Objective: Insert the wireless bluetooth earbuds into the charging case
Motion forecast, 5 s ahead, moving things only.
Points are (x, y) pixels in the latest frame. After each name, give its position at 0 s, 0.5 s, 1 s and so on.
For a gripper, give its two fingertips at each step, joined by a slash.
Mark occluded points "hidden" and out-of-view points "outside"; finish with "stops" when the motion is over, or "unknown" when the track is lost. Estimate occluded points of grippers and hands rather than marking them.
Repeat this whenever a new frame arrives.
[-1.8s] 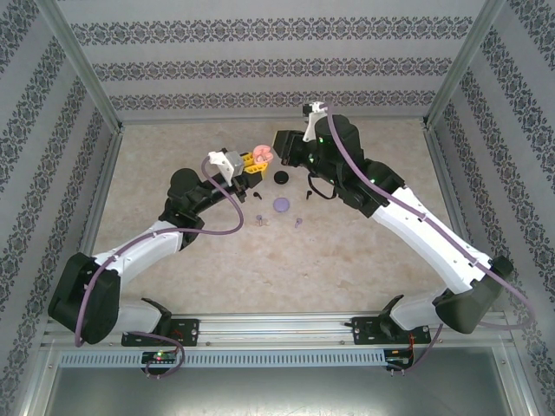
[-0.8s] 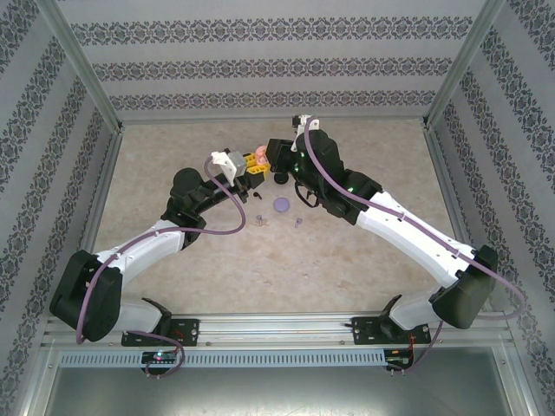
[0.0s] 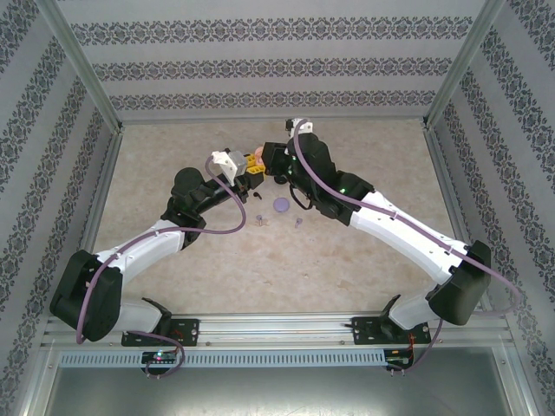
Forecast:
pink charging case: (262, 156) (261, 157) (261, 157) hidden hidden (273, 166) (282, 172) (281, 179) hidden hidden hidden
robot's left gripper: (265, 160)/(268, 164) (265, 162)/(268, 166) (265, 162)/(268, 166) (265, 161)/(267, 165) (267, 162)/(270, 166) (274, 170)/(276, 174) (280, 175)/(282, 178) (280, 181)/(283, 182) (237, 190)/(240, 190) (231, 198)/(241, 195) (198, 186)/(220, 178)
robot's right gripper: (266, 147)/(270, 148) (266, 150)/(270, 150) (265, 150)/(270, 151) (263, 149)/(273, 150) (273, 143)/(288, 146) (272, 145)/(273, 145) (317, 166)/(323, 169) (344, 192)/(355, 199) (327, 202)/(339, 208) (307, 204)/(323, 210) (295, 194)/(313, 198)

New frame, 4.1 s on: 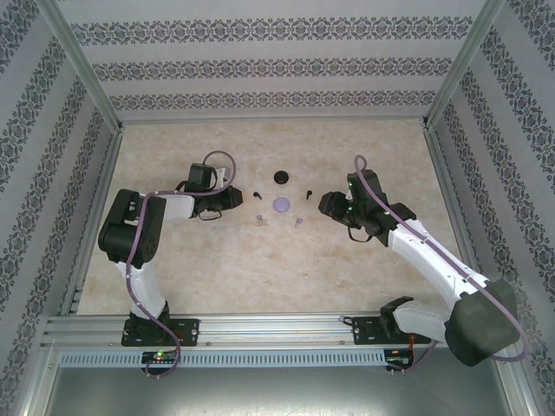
purple charging case: (281, 205) (281, 205) (281, 205) (281, 205) (281, 205) (281, 205) (281, 205) (285, 194) (289, 183) (290, 175) (286, 172)
robot's left gripper: (239, 199)/(242, 199) (227, 196)/(241, 192) (194, 175)/(217, 168) (178, 155)/(203, 146) (178, 156)/(201, 144) (180, 156)/(202, 144) (188, 155)/(208, 142) (217, 172)/(239, 165) (254, 185)/(273, 185) (271, 181)/(281, 183) (280, 176)/(288, 178)
robot's right gripper: (323, 205)/(335, 211) (304, 203)/(321, 208) (291, 193)/(310, 197) (269, 195)/(290, 196) (273, 200)/(292, 201) (274, 205)/(290, 206) (275, 205)/(288, 207) (277, 189)/(290, 192) (291, 170)/(302, 178) (288, 165)/(296, 177) (284, 163)/(291, 175)

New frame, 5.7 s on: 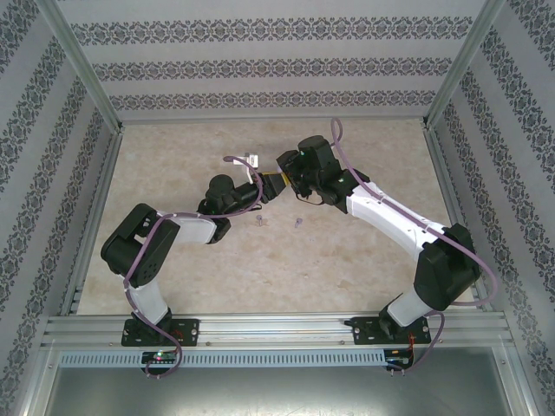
robot's left gripper: (284, 174)/(289, 175) (285, 174)/(287, 174) (288, 172)/(289, 173) (281, 175)/(283, 175) (281, 180)/(282, 182) stops
robot's right gripper: (281, 163)/(288, 175) (282, 163)/(288, 175) (284, 158)/(293, 175) (315, 145)/(329, 160) (297, 176)/(312, 177) (285, 180)/(297, 179) (299, 181)/(311, 182) (282, 173)/(293, 172) (293, 179)/(303, 180) (296, 181)/(303, 180) (293, 178)/(298, 178)

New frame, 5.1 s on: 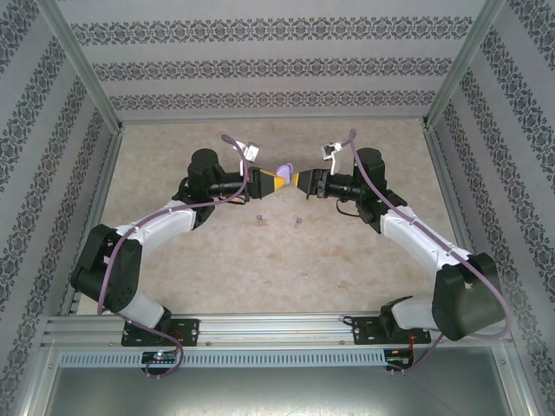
purple charging case: (284, 172) (284, 172) (286, 171) (288, 173) (286, 180) (280, 188) (277, 191) (276, 189) (276, 188) (257, 160) (237, 130)
robot's left gripper: (283, 180)/(284, 181) (284, 179)/(285, 181) (284, 177)/(285, 178) (271, 157)/(282, 168) (271, 178)/(279, 190) (275, 182)/(279, 190) (276, 190)/(279, 194) (275, 192)/(277, 194) (277, 193)/(277, 194) (261, 174)/(263, 175) (239, 135)/(243, 137)
robot's right gripper: (292, 178)/(297, 178) (289, 176)/(293, 176) (290, 174)/(290, 174) (296, 177)/(296, 177) (293, 182)/(294, 182) (286, 191)/(286, 191) (284, 190)/(284, 190) (283, 189)/(283, 189) (283, 189)/(283, 188) (290, 186)/(303, 183) (268, 215)/(284, 214)

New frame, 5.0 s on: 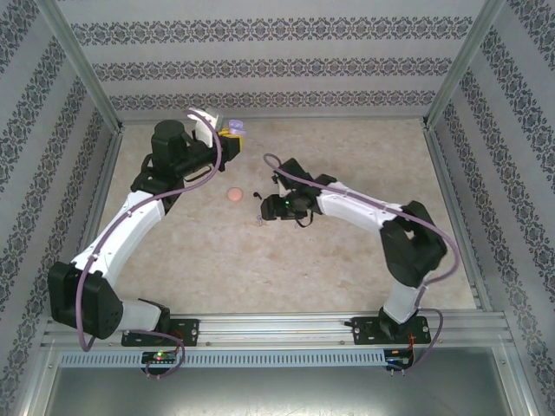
purple charging case: (236, 128) (214, 123) (202, 120) (203, 121) (204, 123) (209, 131) (230, 151) (268, 167) (289, 164) stops
robot's left gripper: (238, 134)/(242, 137) (202, 125)/(207, 126) (207, 126)/(212, 126) (208, 128)/(213, 128) (208, 128)/(213, 129) (209, 131)/(214, 131) (233, 162)/(237, 164) (271, 175)/(273, 177) (292, 171)/(294, 176) (294, 163)/(296, 168) (293, 164)/(295, 169)
robot's right gripper: (267, 214)/(283, 214) (256, 214)/(271, 213) (253, 214)/(266, 212) (256, 217)/(266, 215) (257, 217)/(263, 216) (267, 217)/(270, 217) (296, 175)/(299, 175) (306, 146)/(309, 147) (309, 151)/(312, 150) (303, 152)/(306, 151) (294, 152)/(296, 151)

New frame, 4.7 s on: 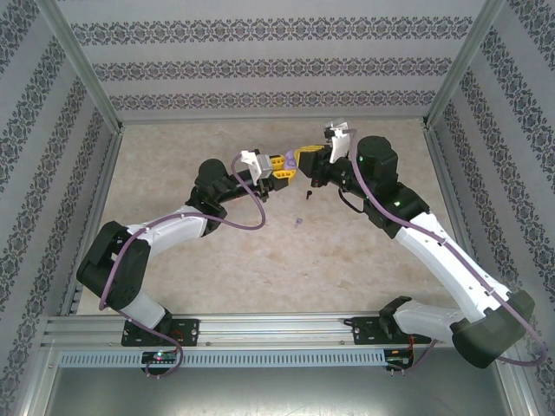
purple charging case: (291, 160) (290, 160) (289, 160) (289, 160) (289, 161) (290, 160) (290, 159) (287, 158) (272, 154) (259, 151) (257, 151)
purple earbud: hidden hidden hidden hidden hidden hidden hidden (290, 161) (276, 156) (264, 153) (261, 153)
robot's left gripper: (294, 164)/(296, 170) (293, 164)/(295, 169) (292, 164)/(294, 169) (292, 164)/(294, 169) (292, 165)/(294, 170) (293, 165)/(295, 170) (292, 164)/(294, 169) (288, 162)/(290, 167) (273, 156)/(277, 161) (260, 154)/(264, 158) (259, 155)/(262, 159)
robot's right gripper: (297, 153)/(300, 152) (293, 153)/(295, 152) (292, 152)/(294, 152) (289, 153)/(291, 153) (291, 155)/(293, 154) (290, 158)/(291, 157) (283, 165)/(297, 157) (327, 150)/(346, 153) (307, 210)/(323, 216) (297, 215)/(312, 221) (299, 213)/(312, 219)

